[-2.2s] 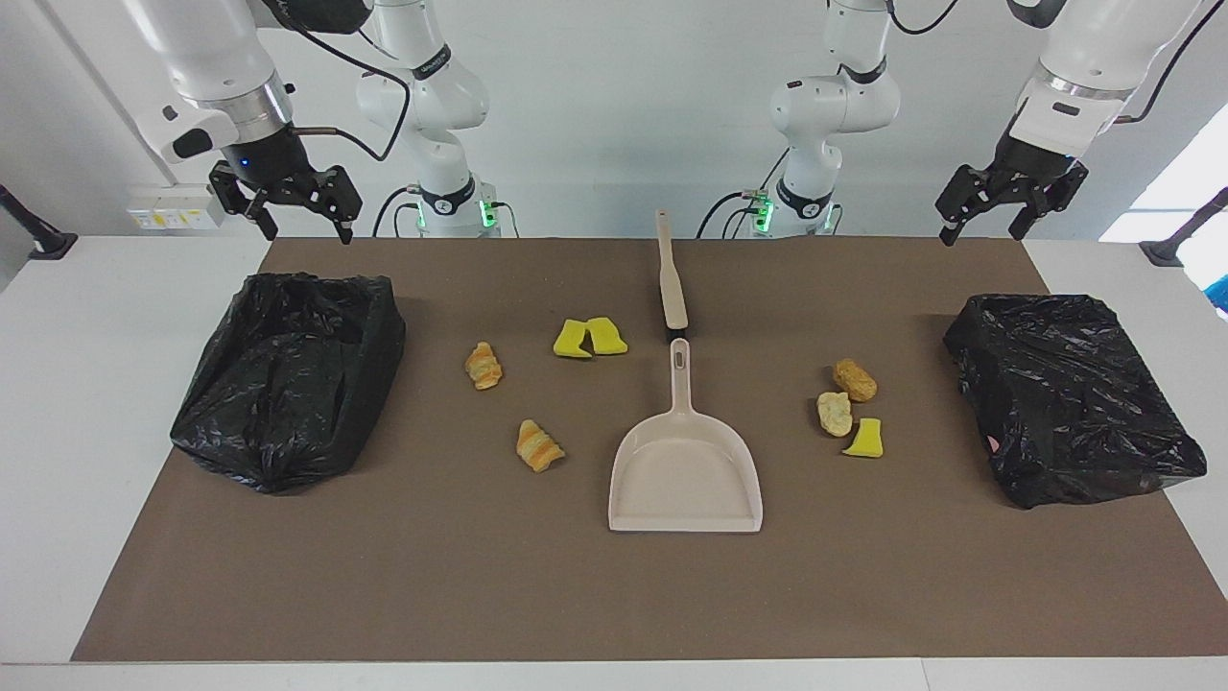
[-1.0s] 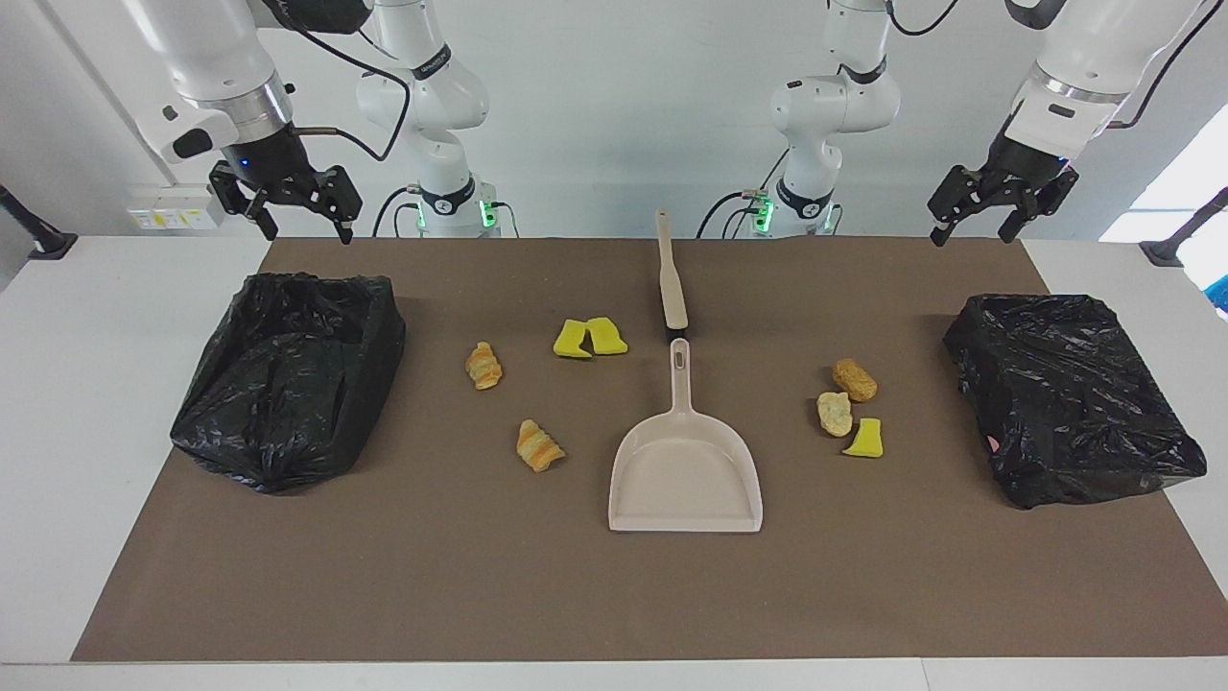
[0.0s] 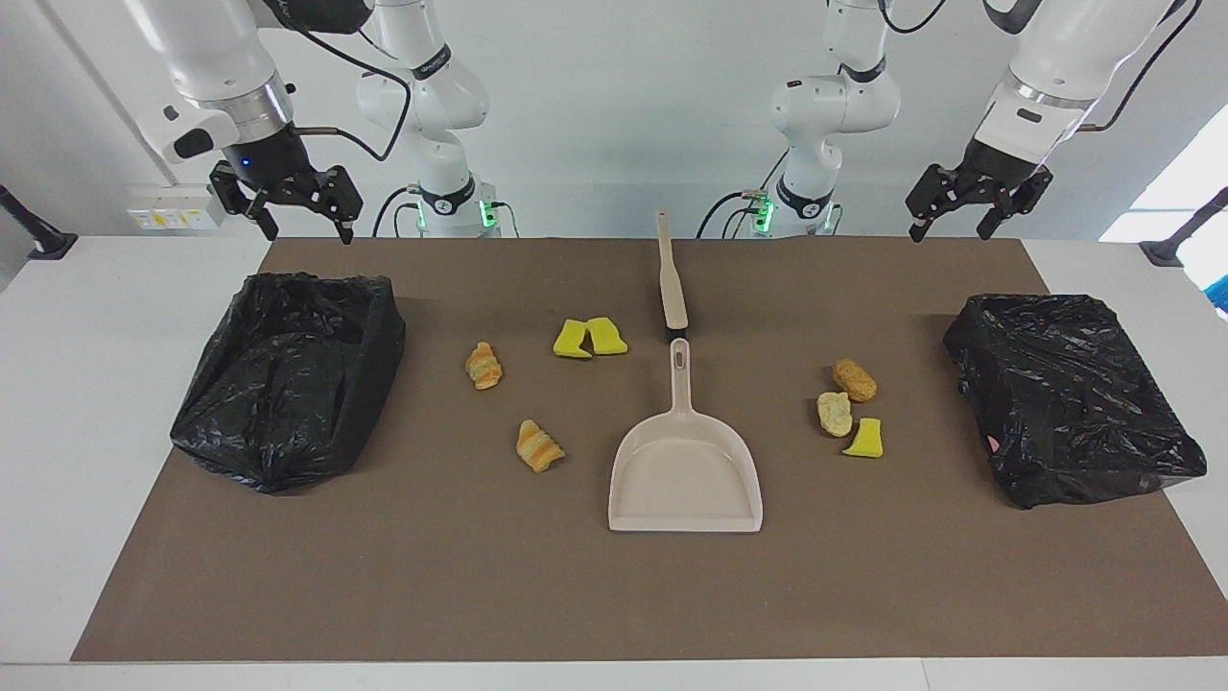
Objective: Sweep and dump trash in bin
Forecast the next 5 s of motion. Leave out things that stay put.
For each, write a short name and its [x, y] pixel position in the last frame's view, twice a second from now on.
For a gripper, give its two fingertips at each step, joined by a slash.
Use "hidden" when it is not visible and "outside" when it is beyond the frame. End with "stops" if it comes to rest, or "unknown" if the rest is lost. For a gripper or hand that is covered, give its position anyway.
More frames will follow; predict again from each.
beige hand brush: [672, 286] [672, 286] [672, 286] [672, 286] [672, 286] [672, 286] [672, 286] [672, 286] [671, 287] [678, 287] [744, 287]
robot's left gripper: [919, 238]/[982, 235] [916, 237]/[977, 234] [877, 236]/[937, 235] [770, 234]/[827, 236] [694, 240]/[745, 239] [652, 242]/[697, 242] [638, 237]/[681, 239] [639, 243]/[681, 244] [659, 245]/[672, 246] [673, 242]/[686, 243] [726, 222]/[740, 223]
robot's right gripper: [276, 236]/[346, 240] [277, 236]/[346, 240] [277, 236]/[346, 240] [289, 238]/[357, 240] [361, 280]/[427, 275] [425, 338]/[487, 332] [436, 345]/[496, 341] [436, 346]/[497, 342] [436, 346]/[497, 342] [443, 348]/[504, 345] [505, 354]/[564, 355]

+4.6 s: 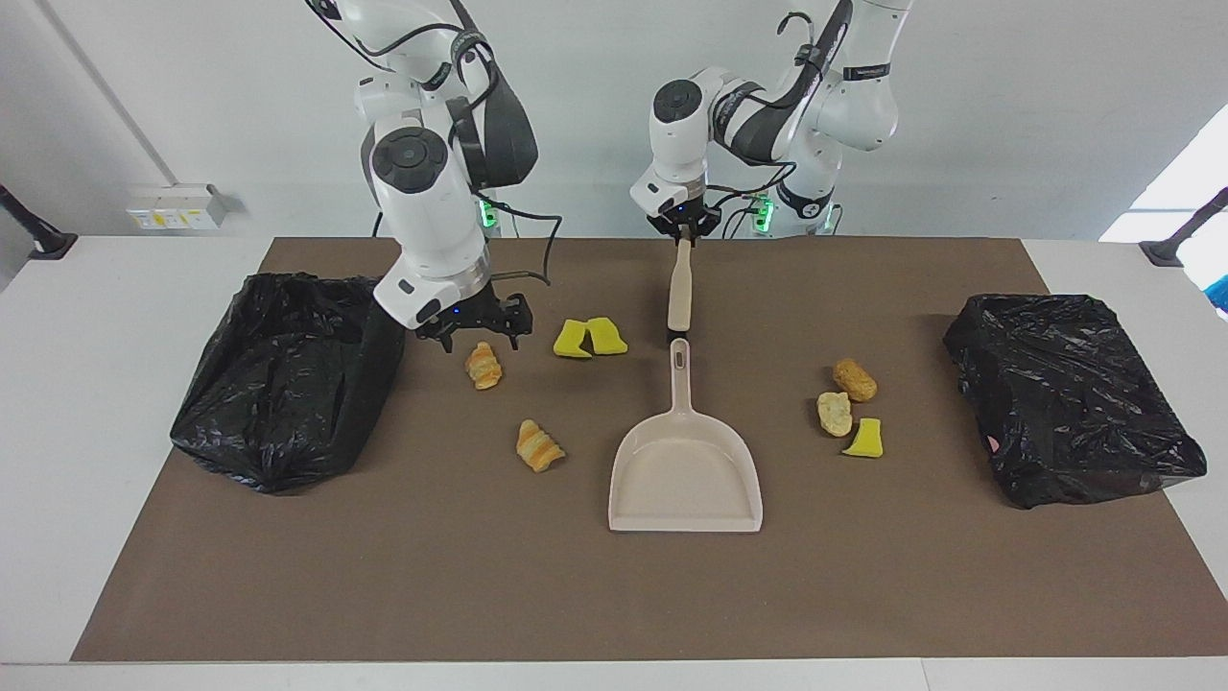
beige hand brush: [681, 286] [755, 287] [830, 290] [926, 340] [955, 349] [951, 352] [935, 365] [912, 376] [874, 374] [833, 370] [774, 364]
beige dustpan: [683, 461] [683, 461] [683, 461] [683, 461] [683, 461] [680, 465] [671, 456] [662, 435] [655, 400] stops
brown bread roll: [854, 380] [854, 380] [854, 380] [854, 380] [854, 380] [854, 380] [854, 380] [854, 380] [844, 380] [804, 380] [745, 373]
pale bread piece: [835, 413] [835, 413] [835, 413] [835, 413] [835, 413] [835, 413] [835, 413] [835, 413] [831, 414] [816, 417] [756, 408]
yellow sponge piece: [865, 440] [865, 440] [865, 440] [865, 440] [865, 440] [865, 440] [865, 440] [865, 440] [863, 442] [848, 451] [785, 446]
robot's left gripper: [677, 243]/[690, 244] [737, 216]/[751, 217] [814, 229]/[829, 229] [899, 280]/[915, 280] [931, 288]/[947, 289] [928, 291]/[944, 292] [922, 323]/[937, 323] [877, 329]/[890, 326] [840, 327]/[854, 324] [805, 326]/[818, 325] [766, 329]/[779, 328]
robot's right gripper: [450, 348]/[511, 346] [516, 357]/[575, 358] [612, 361]/[666, 363] [652, 385]/[703, 386] [656, 390]/[698, 391] [667, 391]/[685, 391] [638, 388]/[656, 385] [595, 370]/[610, 360] [583, 359]/[591, 345] [580, 372]/[584, 357] [583, 384]/[582, 369]

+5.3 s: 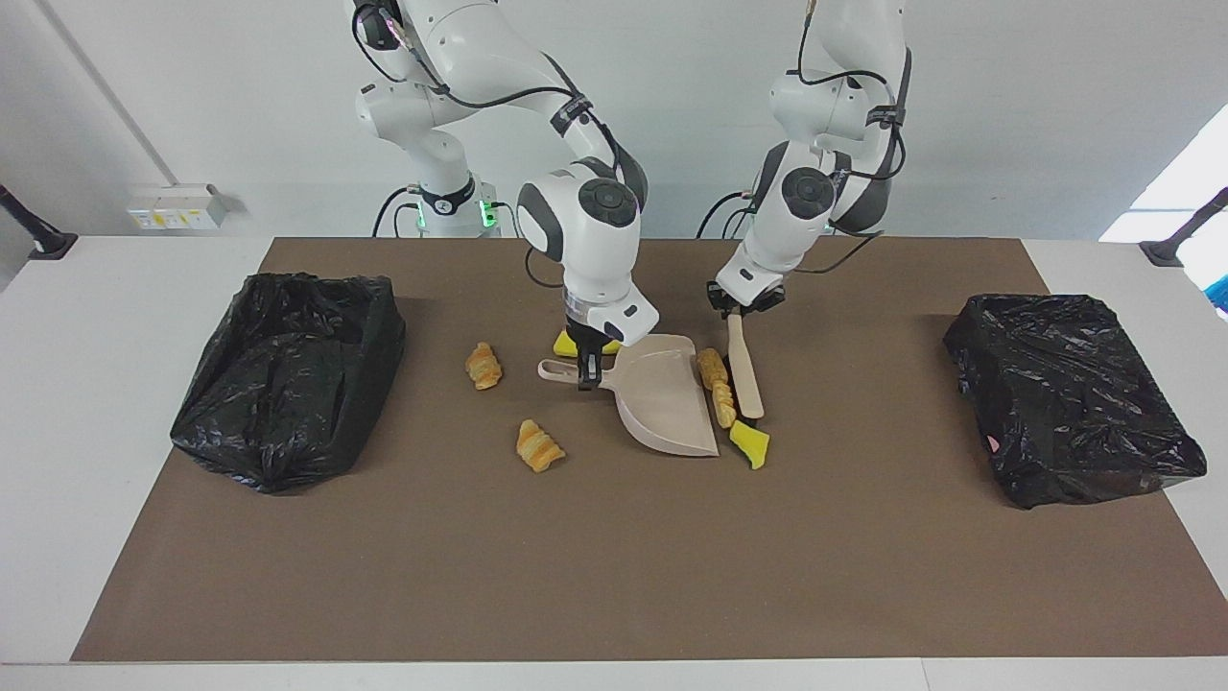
beige hand brush: [741, 361] [689, 349] [734, 358] [778, 402] [754, 407] [722, 382] [729, 363] [769, 334] [787, 328] [812, 350] [763, 351]
beige dustpan: [654, 393] [656, 393] [656, 393] [647, 381] [645, 378] [653, 388] [664, 396] [660, 395] [644, 385] [636, 378] [634, 378]
brown bread roll: [712, 369] [658, 361] [660, 361] [651, 352] [649, 349] [666, 358] [687, 364] [684, 364] [670, 353] [660, 347] [655, 346]
pale bread piece: [723, 403] [662, 401] [664, 401] [654, 390] [652, 388] [663, 397] [667, 402] [662, 401] [648, 391] [639, 383] [636, 383]
yellow sponge piece: [750, 443] [733, 440] [733, 439] [728, 433] [715, 426] [695, 421] [697, 414] [746, 400] [767, 403] [767, 403] [739, 397]
robot's left gripper: [724, 317]/[737, 317] [678, 298]/[691, 300] [719, 306]/[733, 307] [783, 354]/[797, 355] [747, 355]/[762, 358] [721, 323]/[735, 326] [727, 313]/[740, 316] [760, 265]/[775, 265] [763, 271]/[777, 270] [785, 304]/[798, 302] [742, 307]/[756, 306]
robot's right gripper: [584, 389]/[583, 374] [586, 391]/[585, 376] [586, 391]/[584, 376] [577, 381]/[575, 366] [575, 379]/[573, 364] [587, 391]/[587, 377] [592, 393]/[592, 379] [584, 392]/[585, 377] [569, 382]/[570, 368] [564, 371]/[563, 357] [563, 373]/[563, 358]

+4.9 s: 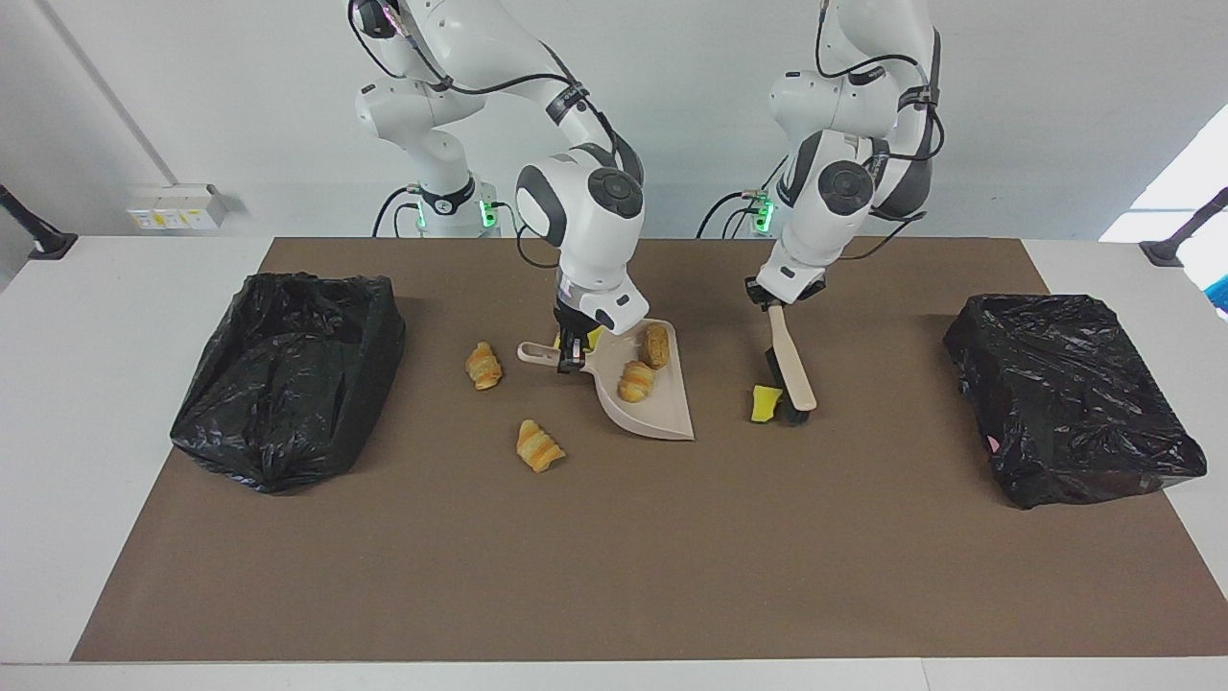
beige hand brush: [787, 357] [706, 338] [705, 327] [715, 306] [720, 284] [694, 285] [677, 288] [671, 291] stops
beige dustpan: [633, 378] [635, 378] [639, 381] [637, 386] [618, 387] [521, 371] [422, 355] [324, 341] [253, 329] [229, 318] [224, 316]
brown bread roll: [654, 345] [658, 347] [663, 350] [663, 354] [646, 354] [564, 337] [472, 320] [377, 310] [309, 305] [292, 303] [325, 311]
pale bread piece: [635, 382] [639, 384] [635, 388] [630, 393] [608, 394] [511, 377] [412, 362] [313, 348] [247, 334] [248, 331] [283, 352]
yellow sponge piece: [766, 403] [673, 382] [667, 384] [661, 389] [641, 391] [548, 377] [449, 362] [349, 350] [282, 341] [280, 346] [306, 364]
robot's left gripper: [762, 308]/[775, 307] [695, 288]/[708, 290] [688, 274]/[701, 275] [697, 258]/[711, 258] [695, 235]/[708, 234] [671, 241]/[684, 240] [662, 251]/[675, 250] [654, 249]/[666, 248] [649, 252]/[667, 251] [646, 260]/[688, 255] [663, 275]/[706, 267]
robot's right gripper: [563, 372]/[563, 357] [566, 373]/[566, 358] [571, 376]/[572, 362] [570, 378]/[571, 364] [541, 381]/[542, 366] [445, 353]/[451, 337] [325, 333]/[335, 316] [210, 319]/[221, 302] [137, 296]/[149, 280] [132, 264]/[146, 250] [133, 259]/[147, 245]

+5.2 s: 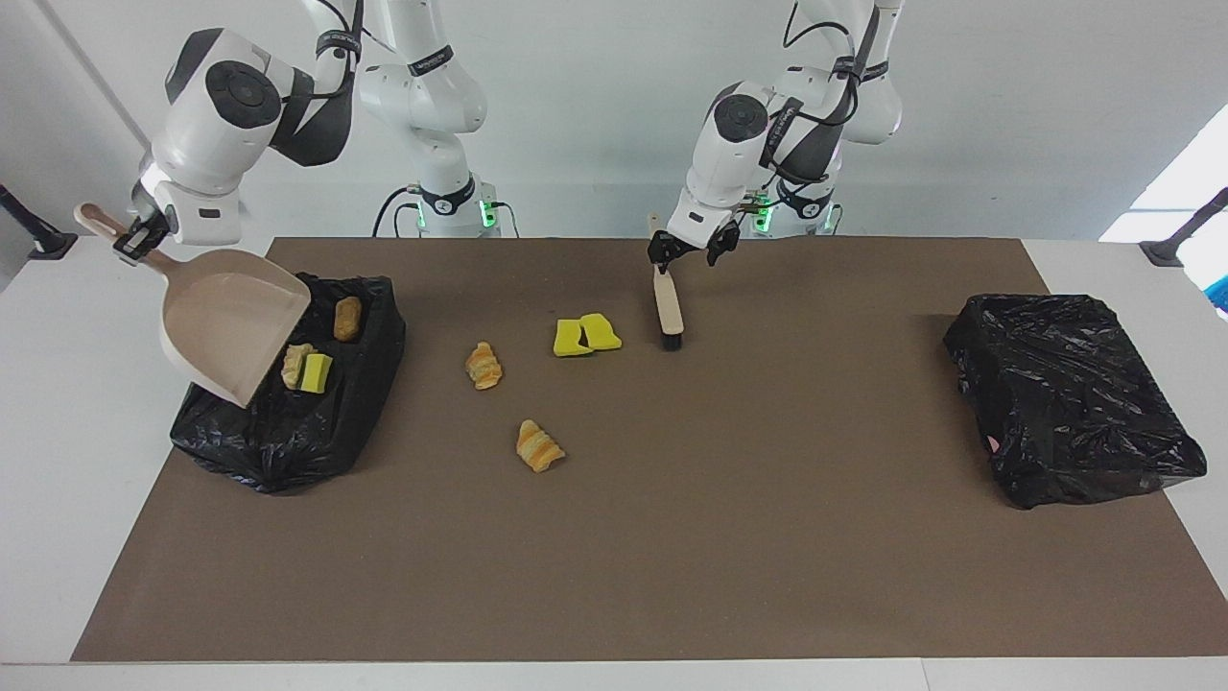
beige dustpan: [221, 317] [212, 311] [258, 318] [330, 337] [402, 368] [476, 405] [569, 441] [640, 465] [670, 478] stops
robot's left gripper: [663, 271]/[707, 264] [744, 276]/[793, 267] [840, 286]/[891, 282] [897, 262]/[954, 259] [921, 257]/[983, 253] [920, 274]/[982, 268] [917, 276]/[978, 270] [929, 265]/[992, 260] stops
robot's right gripper: [128, 259]/[141, 245] [113, 252]/[126, 238] [157, 264]/[170, 250] [238, 277]/[255, 265] [353, 291]/[373, 284] [448, 329]/[468, 325] [547, 361]/[566, 360] [640, 391]/[658, 391] [660, 401]/[697, 402] [649, 370]/[707, 369] [646, 304]/[700, 301]

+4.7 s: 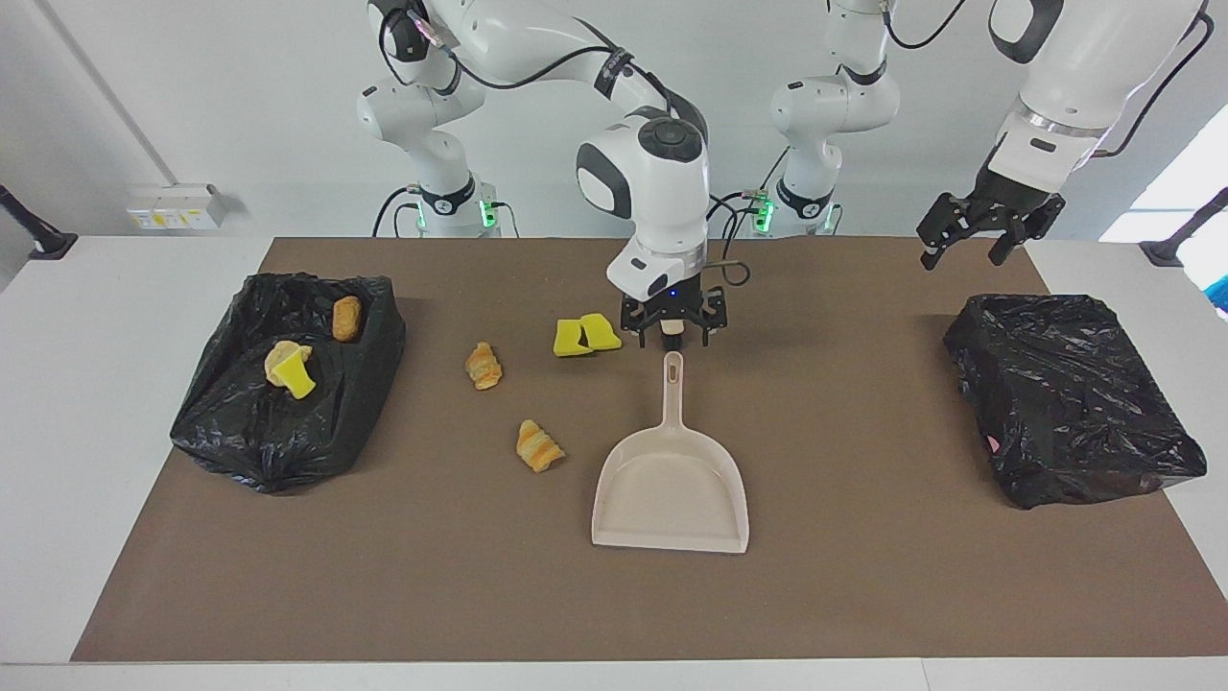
beige hand brush: [666, 292] [666, 292] [666, 292] [665, 292] [661, 292] [646, 290] [591, 287] [533, 303] [483, 325] [456, 336] [462, 342]
robot's left gripper: [931, 265]/[993, 260] [930, 263]/[994, 261] [935, 236]/[998, 234] [937, 235]/[1000, 233] [935, 235]/[998, 232] [940, 244]/[1004, 242] [889, 266]/[954, 269] [746, 326]/[806, 332] [673, 373]/[727, 380] [649, 383]/[700, 391] [658, 390]/[695, 395]
robot's right gripper: [645, 346]/[702, 345] [644, 280]/[696, 276] [638, 241]/[686, 238] [646, 245]/[690, 242] [652, 250]/[674, 249] [643, 248]/[656, 247] [600, 231]/[613, 233] [544, 251]/[557, 255] [498, 269]/[512, 272] [463, 281]/[476, 283] [442, 288]/[455, 287]

